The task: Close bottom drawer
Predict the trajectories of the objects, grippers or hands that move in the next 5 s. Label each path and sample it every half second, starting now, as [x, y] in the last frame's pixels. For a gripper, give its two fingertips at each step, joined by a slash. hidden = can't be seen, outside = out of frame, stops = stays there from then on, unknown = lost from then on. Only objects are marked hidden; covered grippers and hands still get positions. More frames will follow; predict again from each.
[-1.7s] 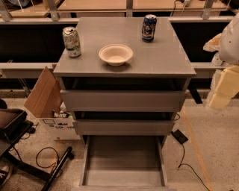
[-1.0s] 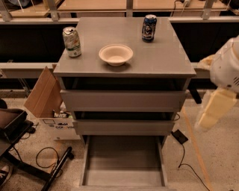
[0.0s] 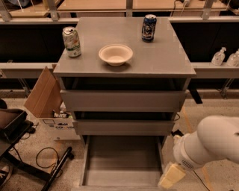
robot gripper: [161, 187]/[174, 140] [152, 190]/[166, 154] outside outside outside outside outside outside outside outside outside

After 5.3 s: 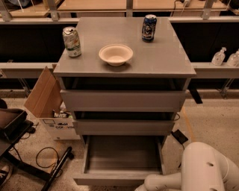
grey drawer: [123, 160] [123, 157] [123, 151] [123, 150] [123, 148] [123, 147] [123, 145] stops
robot gripper: outside [127, 188]/[130, 184] [124, 177]/[127, 172] [123, 169]/[126, 164] [122, 162]/[125, 156] [122, 160]/[125, 155] [122, 155]/[125, 151] stops

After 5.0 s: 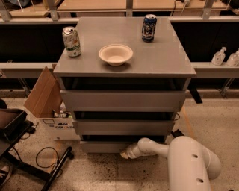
robot gripper: [121, 155]/[124, 151] [121, 156]/[125, 152] [122, 158]/[125, 154] [122, 159]/[125, 155] [119, 164]/[125, 156] [116, 169]/[125, 156] [116, 169]/[125, 156] [118, 161]/[124, 151] [120, 154]/[125, 148] [123, 152]/[127, 147] [128, 149]/[132, 144]

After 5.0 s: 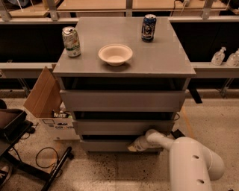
robot gripper: [128, 149]/[132, 144] [128, 149]/[132, 145] [127, 153]/[131, 148] [128, 159]/[131, 153] [132, 170]/[134, 162] [135, 174]/[137, 166] [139, 179]/[140, 170] [147, 172]/[148, 164] [155, 166]/[157, 159] [158, 165]/[159, 158] [161, 164]/[162, 157]

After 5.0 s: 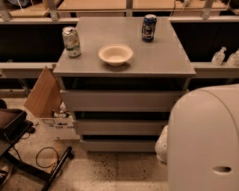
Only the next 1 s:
robot gripper: [161, 164]/[162, 157] [171, 160]/[172, 153] [183, 164]/[184, 157]

